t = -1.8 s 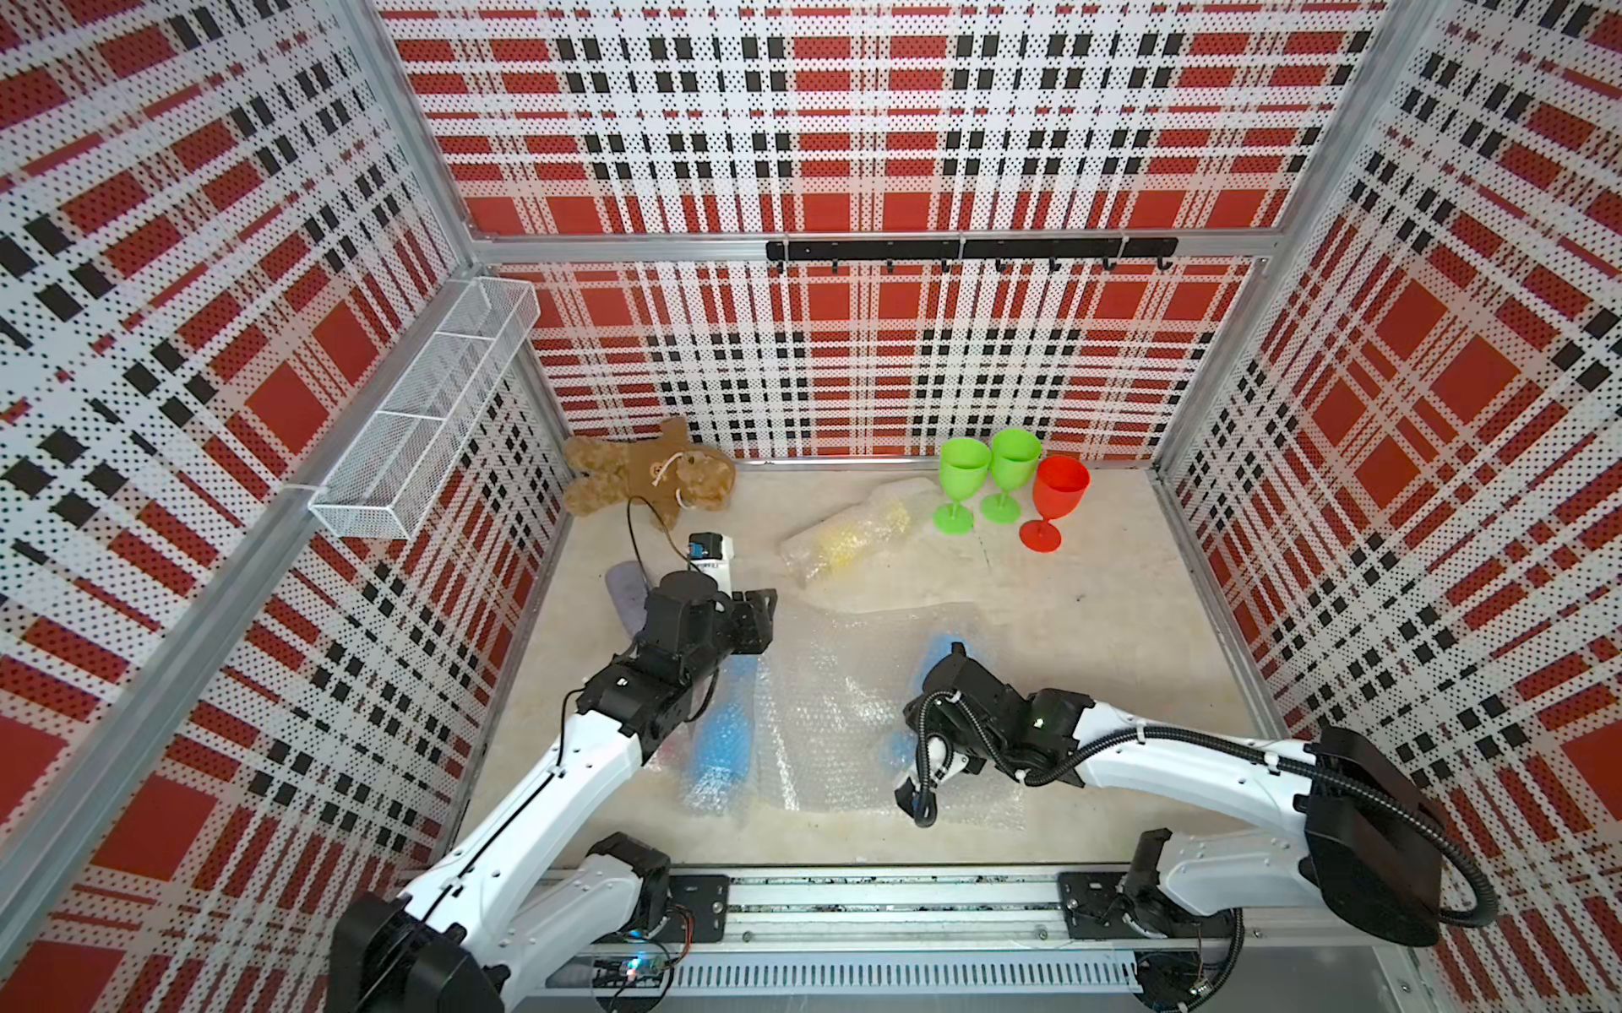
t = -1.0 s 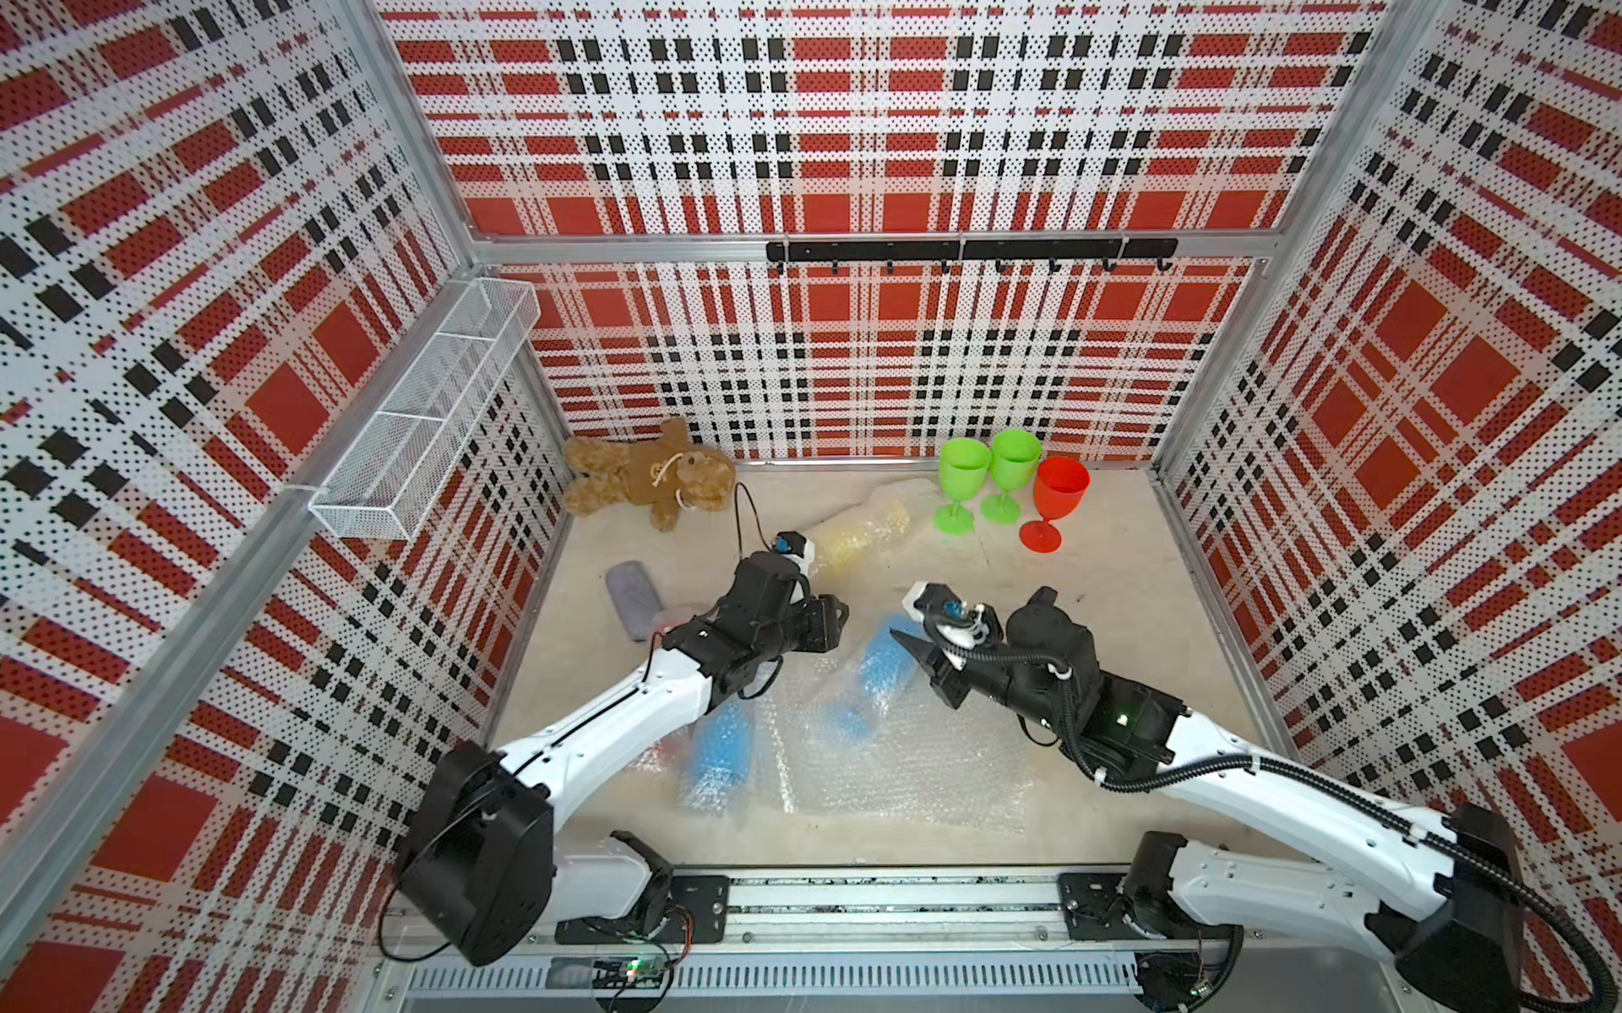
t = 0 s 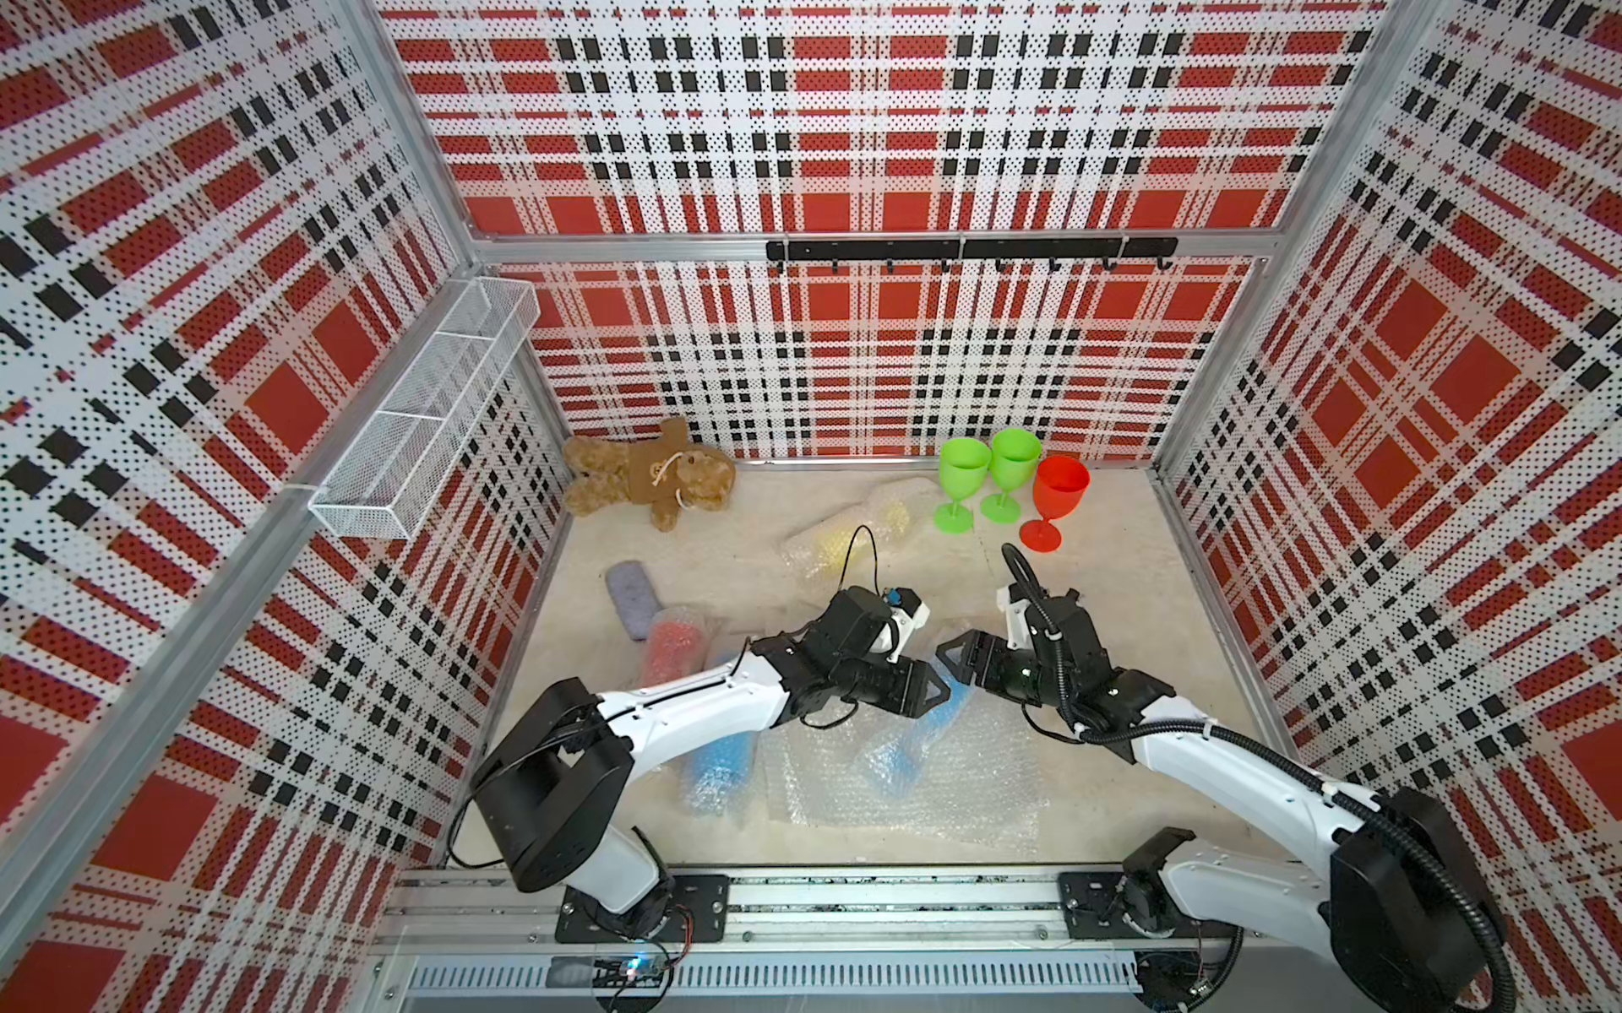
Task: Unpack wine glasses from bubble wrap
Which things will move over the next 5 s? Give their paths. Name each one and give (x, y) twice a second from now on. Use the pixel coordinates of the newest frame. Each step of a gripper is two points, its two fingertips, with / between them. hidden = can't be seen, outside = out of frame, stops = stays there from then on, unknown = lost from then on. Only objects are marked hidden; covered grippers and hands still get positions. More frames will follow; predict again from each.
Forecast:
blue wine glass: (922, 714) (917, 717) (930, 694) (894, 689) (890, 702) (890, 702) (890, 702) (883, 697) (879, 690) (878, 683) (877, 676)
clear bubble wrap sheet: (922, 712) (922, 709) (933, 696) (897, 692) (892, 702) (892, 702) (892, 702) (886, 698) (881, 692) (879, 684) (878, 677)
robot's left gripper: (922, 687)/(949, 695) (888, 643)/(914, 649) (826, 653)/(854, 654) (804, 642)/(833, 642) (800, 640)/(828, 639) (792, 635)/(821, 633) (797, 637)/(825, 636) (839, 665)/(868, 666) (861, 702)/(889, 706) (870, 715)/(890, 719) (876, 707)/(878, 707)
robot's right gripper: (938, 652)/(971, 665) (947, 669)/(970, 679) (956, 643)/(958, 644) (901, 627)/(903, 627) (865, 623)/(893, 624) (872, 675)/(902, 660) (898, 698)/(917, 686) (890, 678)/(893, 677) (888, 686)/(891, 685) (879, 682)/(882, 681) (894, 676)/(899, 675)

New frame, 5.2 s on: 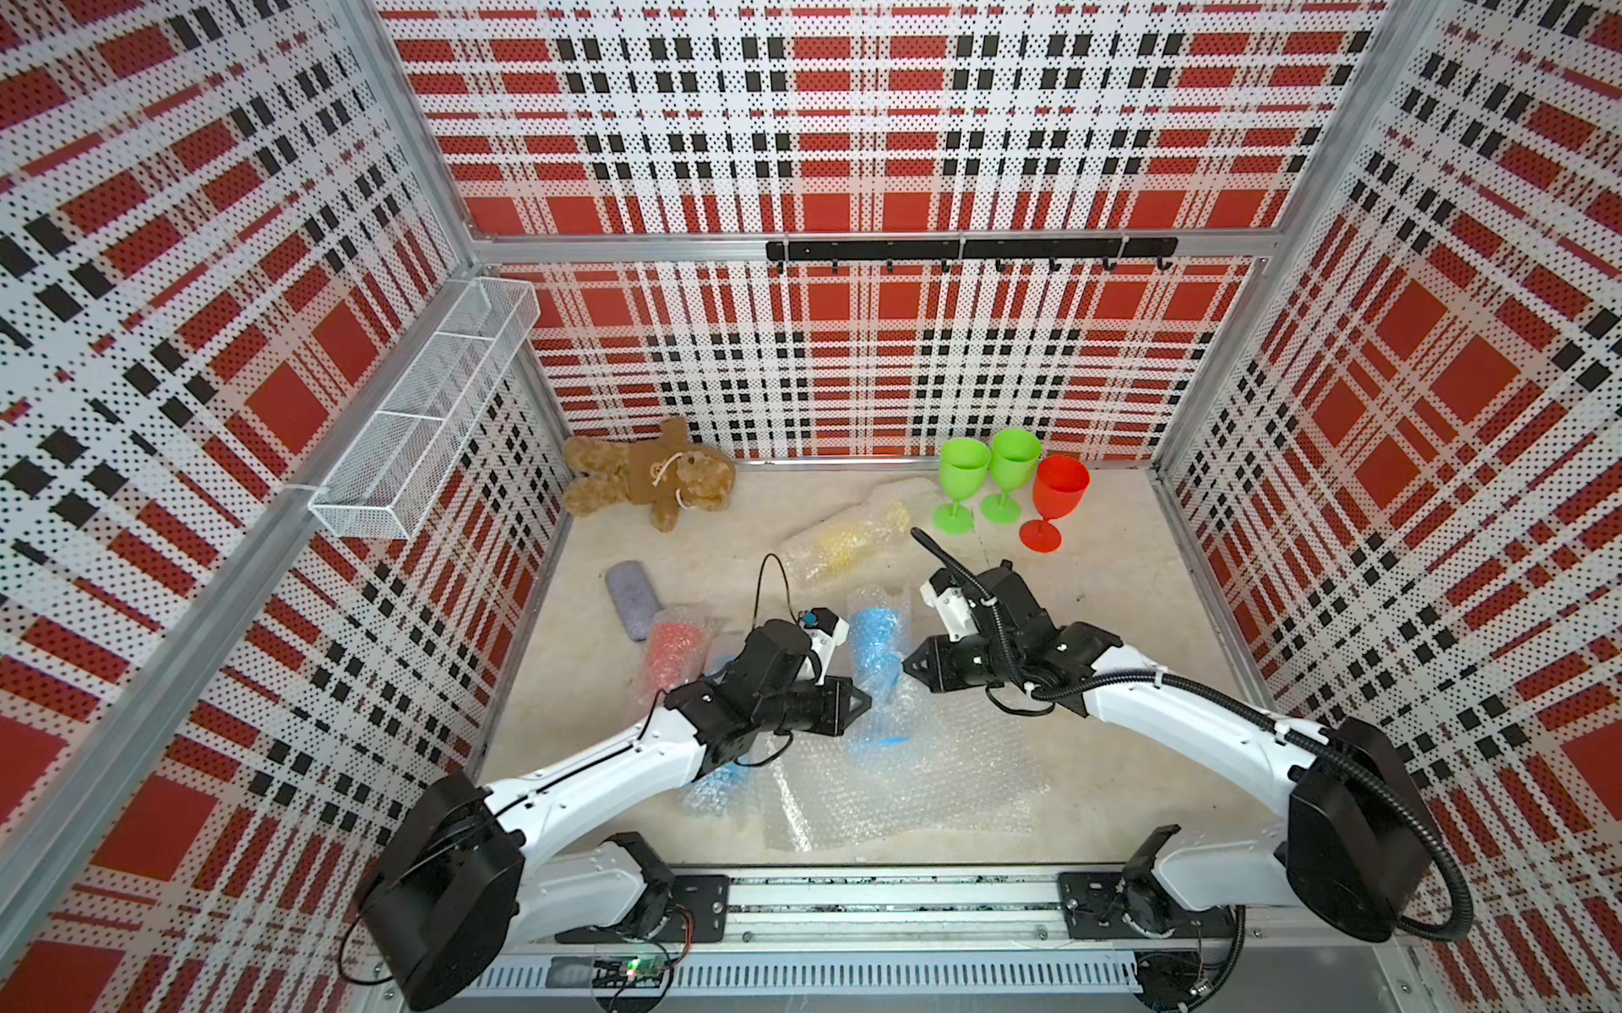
clear bubble wrap sheet: (877, 674) (882, 689) (887, 701) (890, 704) (895, 717) stops
robot's left gripper: (867, 703)/(869, 703) (850, 720)/(853, 720) (847, 725)/(849, 725) (839, 735)/(842, 735) (822, 738)/(851, 735) (799, 682)/(828, 678) (827, 668)/(847, 667) (864, 693)/(882, 694) (827, 718)/(847, 720) (788, 727)/(805, 728) (795, 643)/(808, 644)
robot's right gripper: (907, 665)/(914, 665) (922, 684)/(923, 684) (935, 687)/(937, 687) (964, 692)/(966, 692) (964, 689)/(966, 688) (958, 688)/(980, 686) (938, 645)/(940, 644) (931, 688)/(933, 687) (940, 707)/(942, 707) (942, 709)/(944, 709) (921, 663)/(953, 656)

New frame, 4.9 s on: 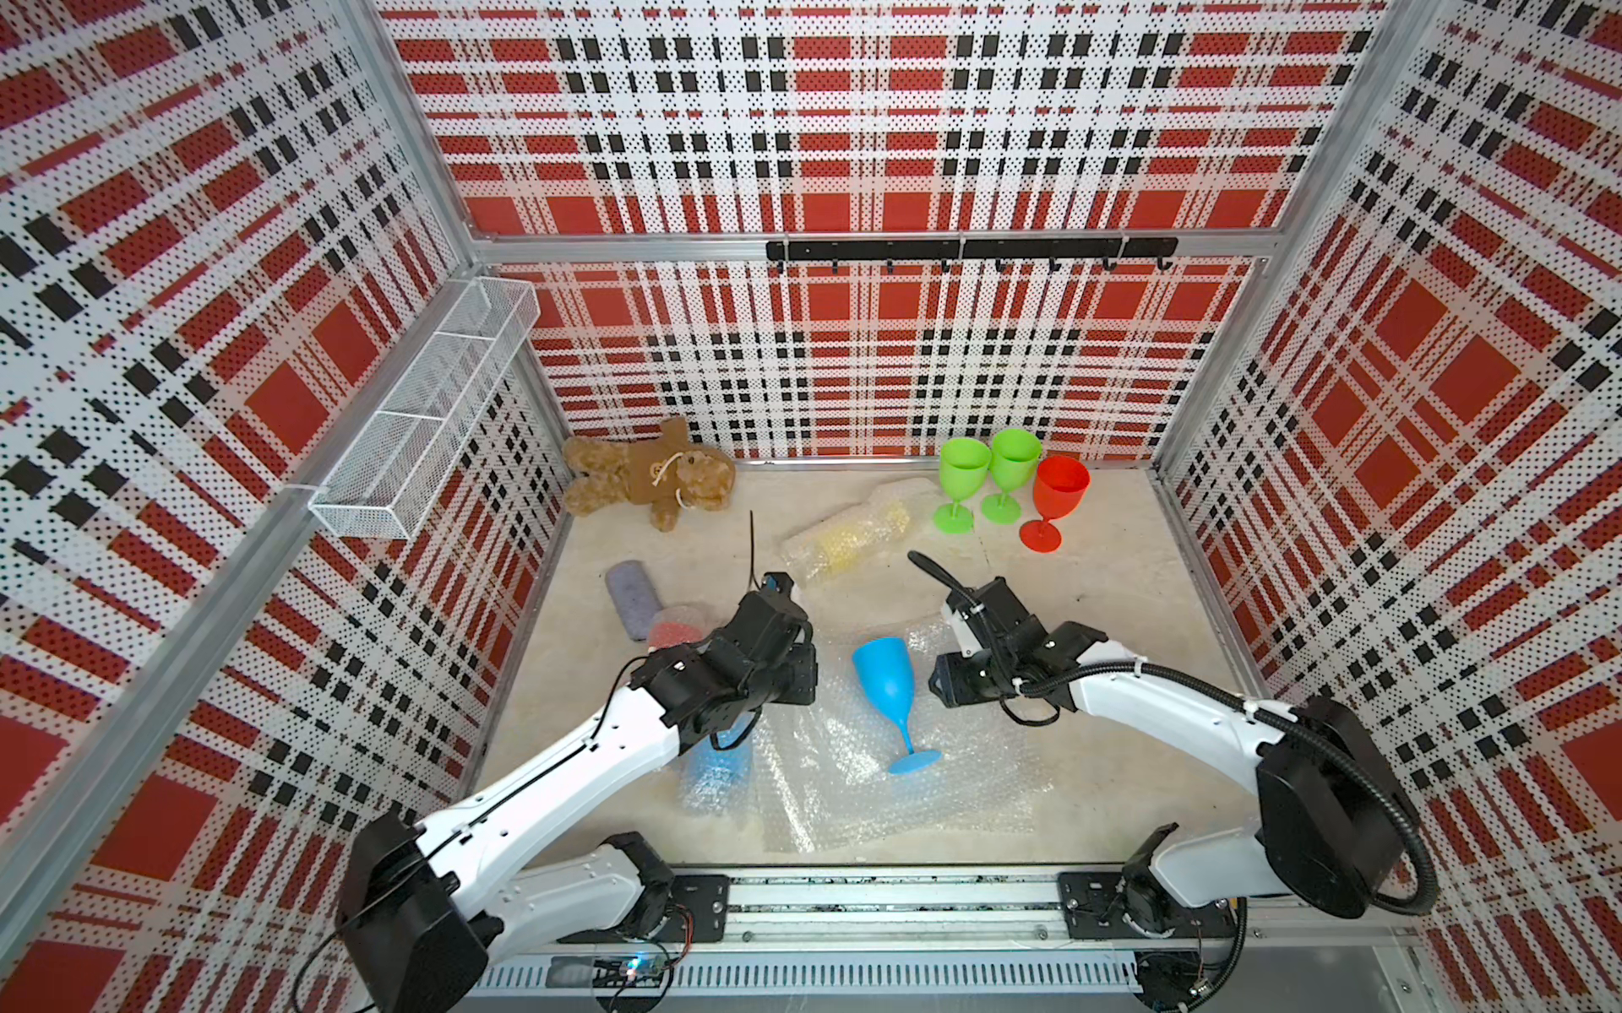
blue wine glass: (890, 699) (891, 699) (896, 700) (901, 694) (907, 656) (975, 578) (994, 541) (999, 519) stops
robot's left gripper: (800, 663)/(808, 663) (760, 613)/(783, 614) stops
robot's right gripper: (931, 686)/(956, 682) (853, 643)/(907, 620) (852, 676)/(906, 650) (864, 690)/(913, 665) (866, 620)/(908, 603) (965, 523)/(1008, 511) (995, 508)/(1033, 497) (985, 496)/(1019, 485) (982, 491)/(1015, 480) (976, 493)/(1021, 477) (975, 487)/(1028, 469)

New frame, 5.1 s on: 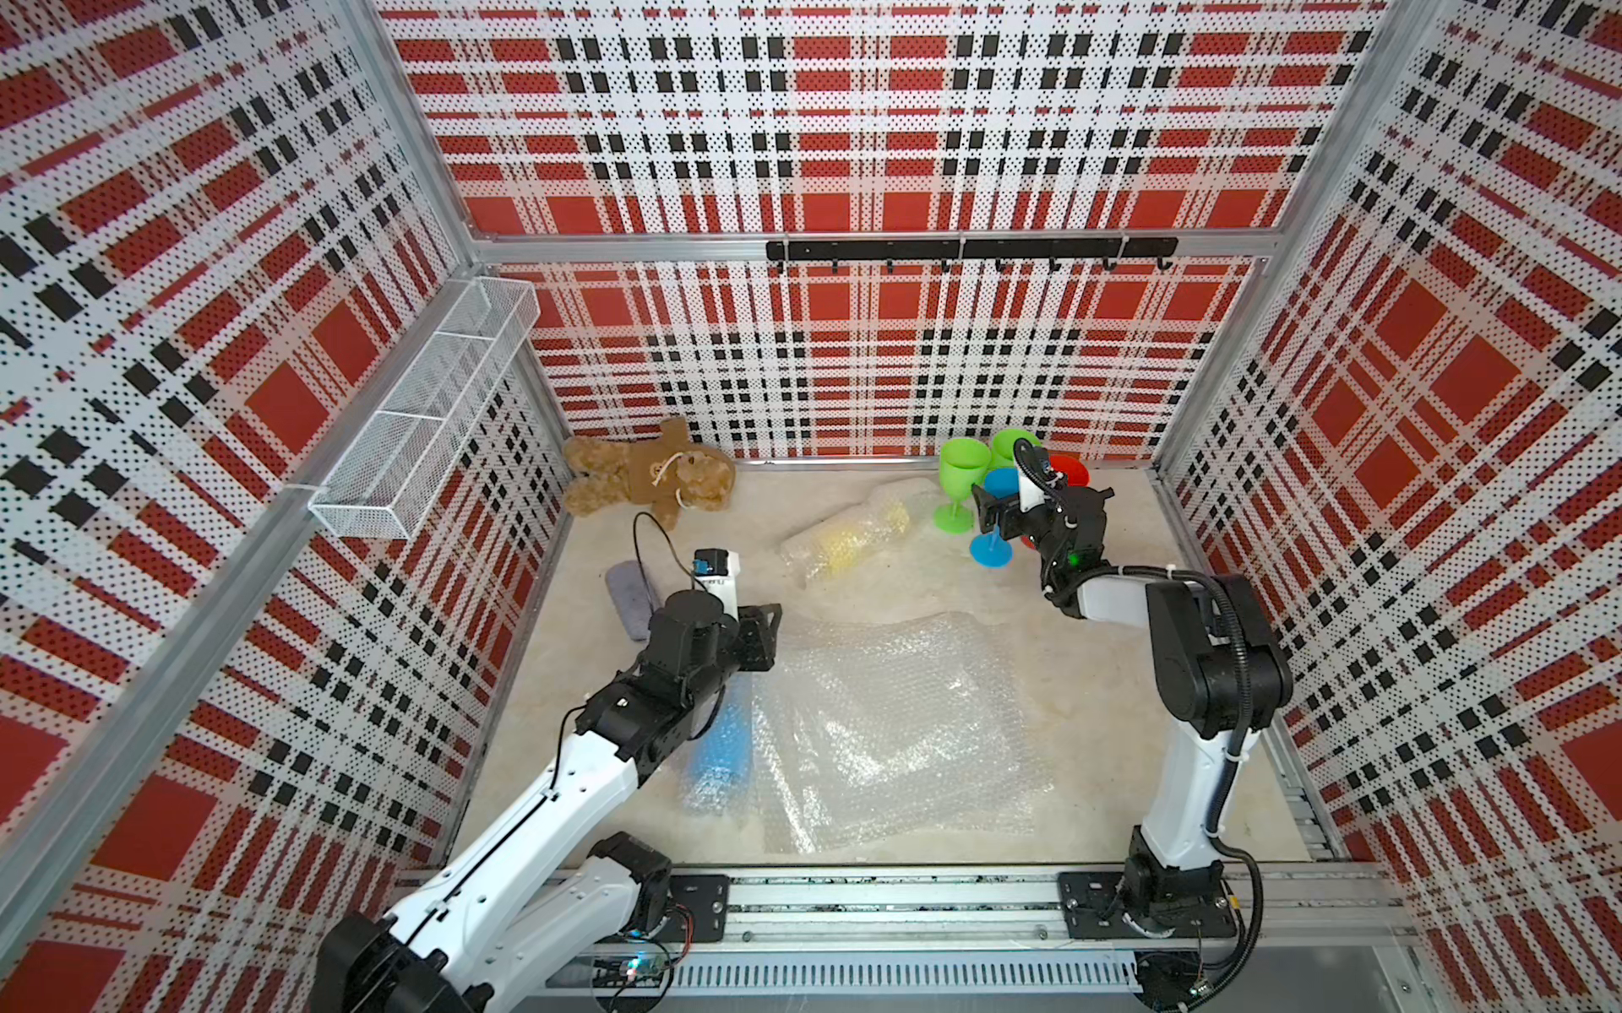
yellow wine glass: (854, 537) (854, 537) (854, 537) (854, 537) hidden hidden hidden (807, 458) (864, 595) (883, 717) (883, 728)
clear bubble wrap sheet: (854, 532) (854, 532) (854, 532) (854, 532) (852, 532) (848, 531) (834, 507) (806, 456) (869, 597) (884, 718) (883, 736)
robot's left gripper: (757, 610)/(780, 609) (737, 605)/(775, 602) (800, 541)/(846, 546) (728, 551)/(771, 538) (705, 586)/(746, 572) (708, 591)/(748, 577) (698, 582)/(739, 569) (679, 580)/(722, 567) (698, 590)/(740, 579) (708, 591)/(749, 581) (716, 596)/(759, 588)
robot's right gripper: (975, 486)/(1027, 468) (1004, 420)/(1073, 399) (953, 482)/(1011, 461) (862, 550)/(874, 486) (853, 566)/(837, 512) (842, 565)/(828, 518) (818, 549)/(818, 505) (789, 463)/(818, 414) (839, 567)/(874, 558) (857, 686)/(902, 693) (870, 626)/(924, 624)

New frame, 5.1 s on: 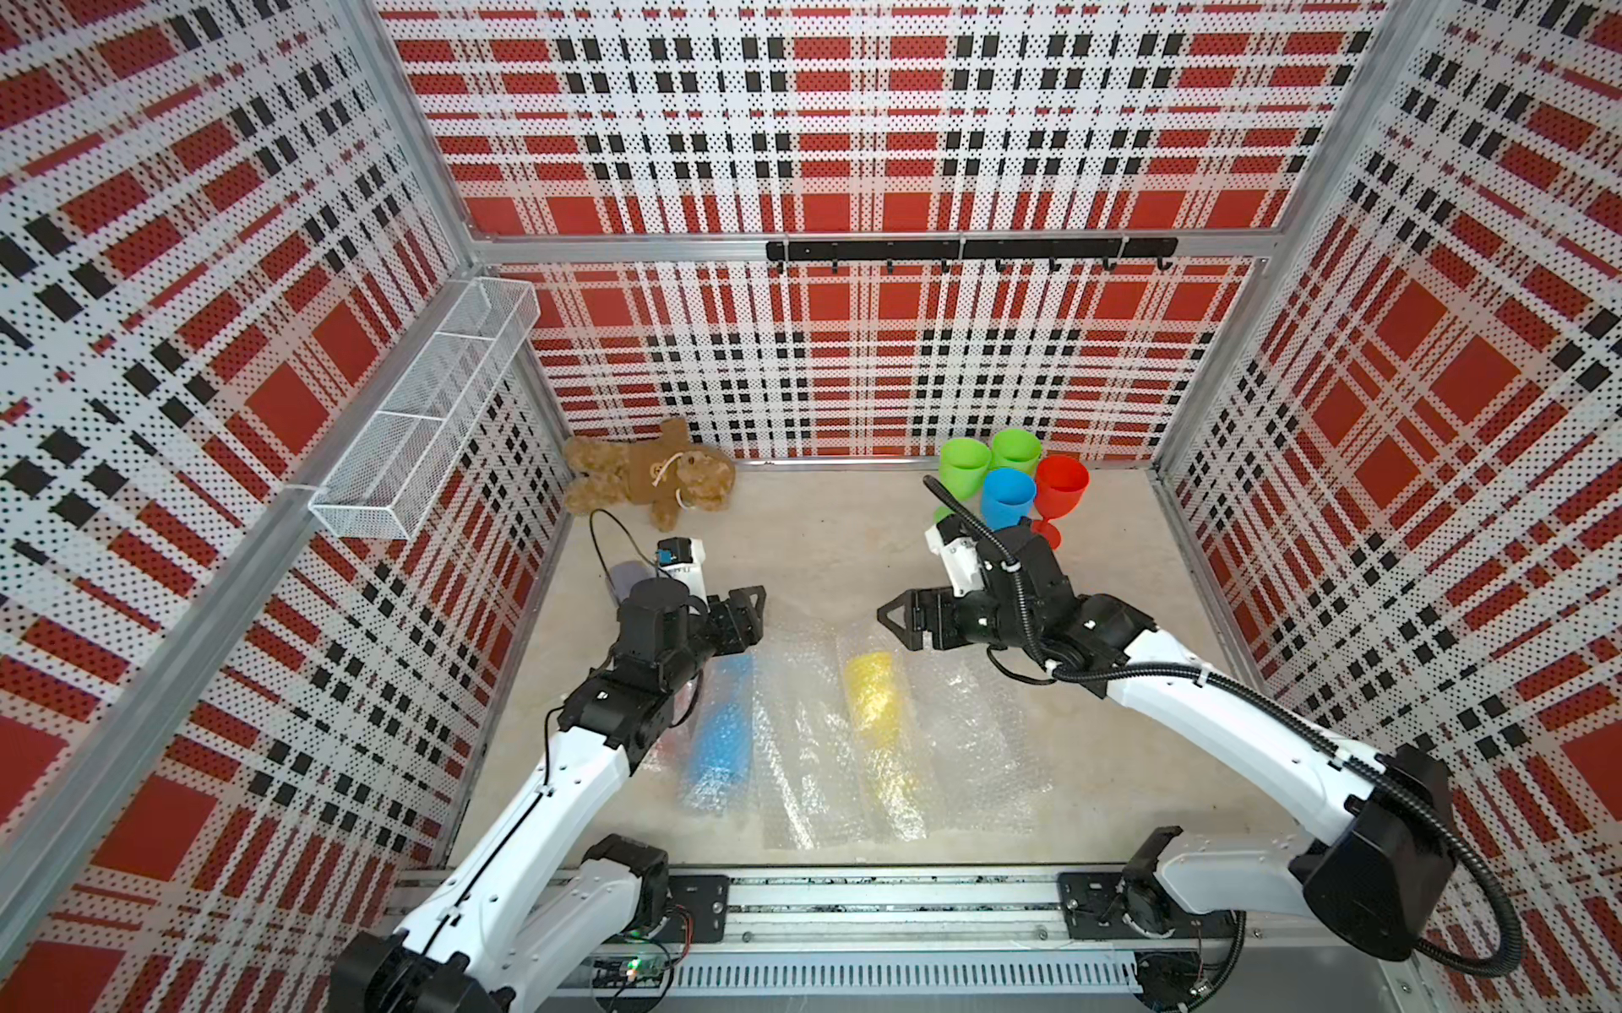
clear bubble wrap sheet: (882, 734) (882, 734) (882, 734) (879, 729) (885, 724) (898, 717) stops
robot's left gripper: (722, 599)/(765, 592) (815, 646)/(858, 654) (853, 691)/(893, 705) (861, 712)/(897, 727) (873, 725)/(875, 726) (869, 717)/(871, 717) (848, 726)/(850, 726) (804, 699)/(839, 700) (788, 657)/(823, 657) (882, 661)/(912, 672) (915, 665)/(944, 676)
robot's right gripper: (878, 616)/(925, 609) (902, 694)/(937, 670) (908, 722)/(926, 709) (900, 718)/(901, 717) (910, 718)/(911, 717) (933, 703)/(935, 702) (960, 693)/(961, 692) (961, 695)/(962, 695) (954, 671)/(955, 671) stops

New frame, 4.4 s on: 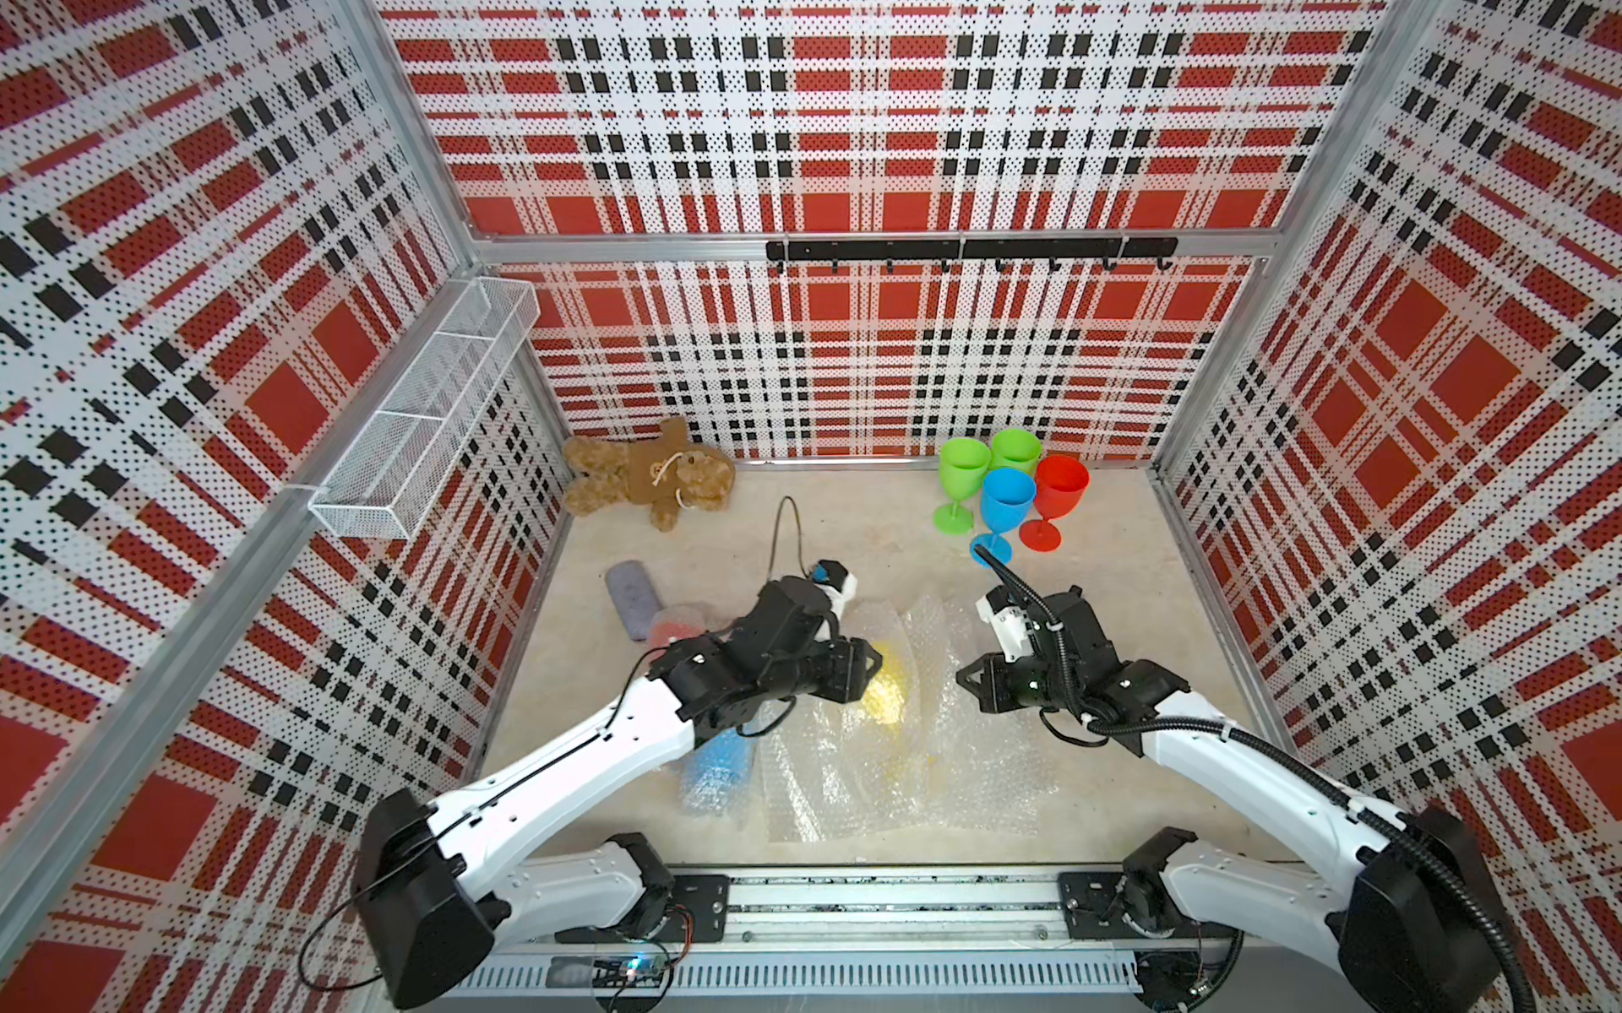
yellow wine glass: (884, 709) (881, 706) (877, 703) (879, 700) (890, 696) (890, 696) (890, 696) (888, 698) (889, 699) (881, 628) (896, 543)
robot's left gripper: (850, 655)/(881, 663) (913, 666)/(942, 677) (865, 683)/(895, 692) (790, 685)/(821, 684) (757, 641)/(793, 636) (763, 627)/(801, 626) (768, 616)/(804, 616) (767, 609)/(801, 610) stops
robot's right gripper: (959, 678)/(961, 678) (951, 670)/(953, 670) (956, 670)/(958, 670) (975, 678)/(976, 678) (990, 638)/(1026, 633) (891, 626)/(929, 607) (864, 669)/(906, 647) (852, 688)/(896, 667) (851, 689)/(891, 670) (845, 616)/(883, 595) (868, 536)/(903, 513)

